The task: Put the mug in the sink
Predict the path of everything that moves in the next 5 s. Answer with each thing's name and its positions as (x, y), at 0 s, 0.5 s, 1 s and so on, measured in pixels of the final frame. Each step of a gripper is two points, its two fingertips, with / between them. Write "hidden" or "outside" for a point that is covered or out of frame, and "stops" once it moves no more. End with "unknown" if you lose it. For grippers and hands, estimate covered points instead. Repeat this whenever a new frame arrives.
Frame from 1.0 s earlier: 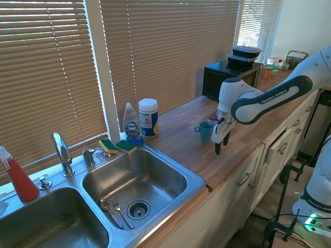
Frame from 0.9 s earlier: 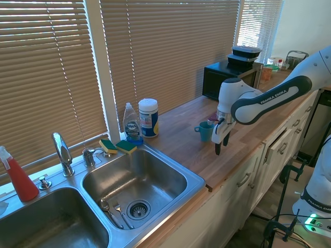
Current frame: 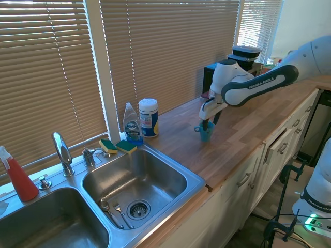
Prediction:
teal mug: (206, 131) (206, 131) (206, 131) (206, 132) (208, 132) (204, 130) (186, 127) (162, 144) (149, 164) (145, 177) (143, 186)
robot gripper: (205, 130)/(215, 124) (198, 133)/(207, 128) (199, 138)/(208, 132) (201, 138)/(207, 134) (203, 137)/(206, 135) (199, 135)/(201, 133) (181, 132)/(184, 131) (157, 150)/(160, 148) (144, 171)/(146, 169) (140, 183)/(142, 181) (136, 192)/(140, 189)

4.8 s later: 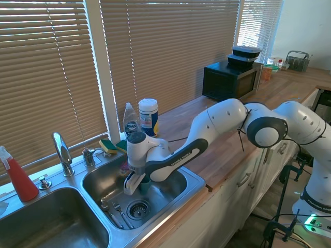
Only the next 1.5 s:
teal mug: (143, 184) (142, 188) (141, 190) (141, 191)
robot gripper: (138, 190)/(140, 188) (134, 195)/(139, 191) (131, 197)/(138, 191) (127, 193)/(138, 185)

